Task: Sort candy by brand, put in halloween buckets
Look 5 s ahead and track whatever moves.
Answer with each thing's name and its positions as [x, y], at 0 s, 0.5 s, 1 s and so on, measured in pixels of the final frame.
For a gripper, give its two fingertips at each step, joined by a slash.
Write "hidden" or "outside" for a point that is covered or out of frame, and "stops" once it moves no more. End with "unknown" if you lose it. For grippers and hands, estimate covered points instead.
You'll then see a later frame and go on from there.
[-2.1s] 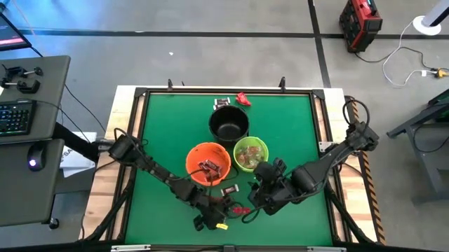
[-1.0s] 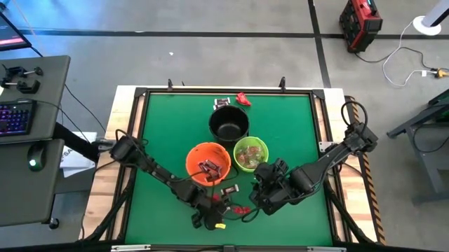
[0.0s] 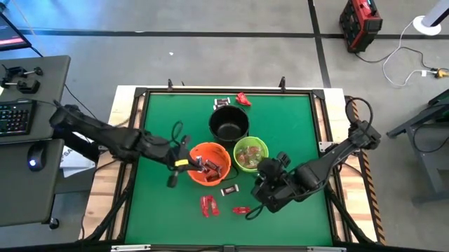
brown chocolate bar: [200, 163] [208, 169] stops
brown chocolate bar: [229, 190] [229, 190] [229, 190] [229, 190] [229, 190] hidden hidden [232, 199] [222, 184] [209, 166] [211, 166]
robot's left gripper: [201, 169]/[201, 169] [210, 164]/[210, 170] [203, 171]/[199, 183] [166, 164]/[157, 176] [171, 170]/[163, 183] [172, 170]/[164, 183] [172, 170]/[164, 183] [174, 167]/[168, 180] [176, 161]/[172, 174] [171, 162]/[166, 175] [176, 136]/[175, 147]
robot's right gripper: [252, 175]/[259, 167] [251, 172]/[258, 165] [229, 218]/[228, 205] [235, 199]/[233, 189] [233, 196]/[232, 186] [233, 195]/[231, 185] [236, 198]/[235, 193] [239, 203]/[239, 203] [212, 175]/[212, 175] [212, 169]/[213, 165] [219, 168]/[224, 158]

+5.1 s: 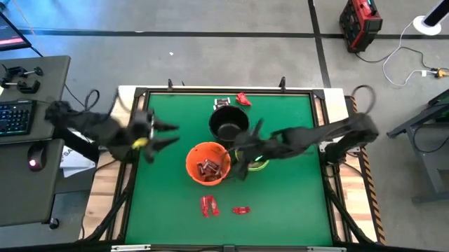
brown chocolate bar: [222, 102] [222, 102] [222, 102] [222, 102] [222, 102] hidden hidden [194, 118] [200, 141] [208, 159] [210, 162]
robot's left gripper: [179, 128]/[179, 138] [203, 85]/[206, 89] [211, 92]/[213, 98] [215, 95]/[215, 102] [220, 95]/[220, 102] [218, 100]/[218, 101] [202, 109]/[202, 109] [190, 122]/[190, 122] [196, 143]/[196, 143] [203, 147]/[202, 151] [201, 89]/[203, 96]
robot's right gripper: [226, 161]/[230, 151] [259, 108]/[266, 100] [265, 100]/[273, 93] [264, 94]/[274, 91] [257, 102]/[266, 99] [255, 106]/[263, 103] [253, 110]/[262, 106] [254, 102]/[263, 98] [255, 96]/[263, 91] [257, 105]/[264, 98] [256, 104]/[264, 99]

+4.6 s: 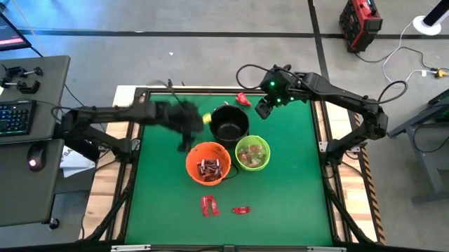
brown chocolate bar: [221, 106] [221, 106] hidden hidden hidden hidden [201, 112] [200, 112] [198, 112] [198, 124] [200, 145]
robot's left gripper: [203, 134]/[202, 140] [204, 92]/[206, 99] [217, 102]/[217, 109] [223, 106]/[222, 112] [211, 108]/[211, 109] [198, 110]/[198, 110] [200, 107]/[202, 109] [197, 111]/[202, 119] [195, 117]/[196, 120] [191, 112]/[191, 112] [206, 153]/[206, 153]
robot's right gripper: [257, 105]/[264, 99] [255, 103]/[263, 99] [253, 100]/[262, 98] [253, 100]/[262, 98] [252, 105]/[260, 102] [252, 103]/[260, 100] [252, 105]/[260, 100] [255, 111]/[262, 106] [255, 111]/[262, 106] [261, 116]/[267, 108] [271, 120]/[275, 111]

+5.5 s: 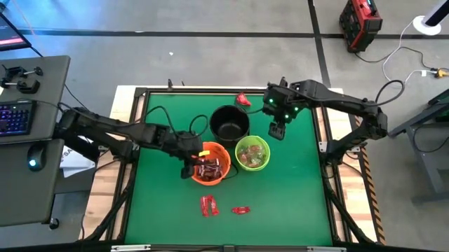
red candy bar: [241, 210] [241, 210] hidden hidden hidden hidden [231, 190] [225, 115] [226, 125] [227, 134] [227, 136]
robot's left gripper: [205, 159]/[205, 164] [184, 178]/[180, 187] [180, 179]/[177, 189] [188, 182]/[186, 191] [192, 185]/[192, 194] [193, 185]/[193, 194] [186, 173]/[185, 183] [182, 165]/[182, 176] [181, 168]/[181, 178] [186, 183]/[186, 193] [182, 177]/[181, 188]
robot's right gripper: [270, 130]/[273, 121] [255, 192]/[257, 183] [250, 228]/[250, 217] [241, 212]/[240, 201] [240, 206]/[233, 199] [236, 202]/[234, 200] [239, 188]/[238, 187] [231, 125]/[231, 124] [229, 142]/[233, 133] [236, 209]/[239, 198] [214, 218]/[220, 208]

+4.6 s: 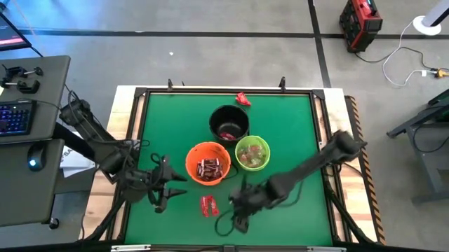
red candy bar: [213, 205] [214, 205] [214, 205] [220, 204] [216, 210] [217, 214] stops
robot's left gripper: [187, 182]/[187, 192] [181, 176]/[180, 186] [178, 177]/[177, 187] [178, 172]/[177, 182] [178, 168]/[178, 179] [180, 161]/[181, 171] [203, 112]/[206, 121] [197, 68]/[202, 72] [198, 68]/[203, 72] [199, 76]/[205, 81] [199, 78]/[205, 83]
robot's right gripper: [232, 217]/[236, 206] [212, 217]/[218, 207] [214, 212]/[218, 207] [227, 210]/[227, 210] [226, 219]/[228, 212] [266, 201]/[268, 189] [271, 134]/[277, 130] [259, 101]/[264, 100] [243, 94]/[249, 93] [238, 100]/[245, 101] [241, 94]/[242, 94]

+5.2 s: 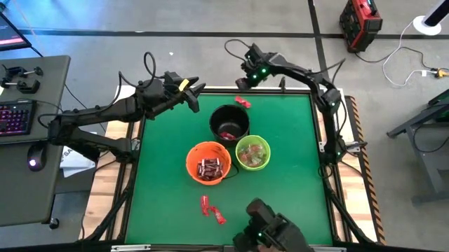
red candy bar: hidden [230, 101] [226, 122] [227, 130] stops
robot's left gripper: [199, 78]/[205, 83] [199, 78]/[205, 83] [207, 93]/[211, 97] [187, 153]/[184, 160] [205, 200]/[200, 208] [207, 201]/[201, 208] [206, 201]/[200, 207] [207, 210]/[199, 214] [211, 209]/[204, 211] [206, 207]/[205, 207] [194, 210]/[194, 210]
robot's right gripper: [241, 89]/[242, 89] [230, 116]/[230, 114] [231, 121]/[233, 114] [241, 154]/[244, 144] [262, 186]/[267, 176] [273, 193]/[279, 182] [272, 191]/[278, 180] [271, 188]/[277, 177] stops

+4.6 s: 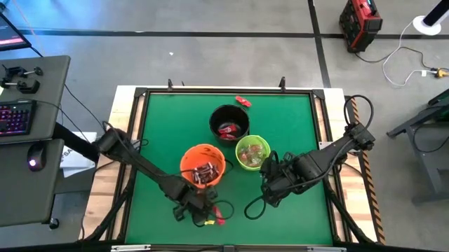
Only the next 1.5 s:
robot's left gripper: [203, 208]/[203, 208] [200, 196]/[200, 196] [232, 126]/[232, 126] [234, 116]/[235, 122]
robot's right gripper: [269, 187]/[275, 176] [269, 186]/[275, 175] [262, 180]/[268, 170] [256, 172]/[264, 163]

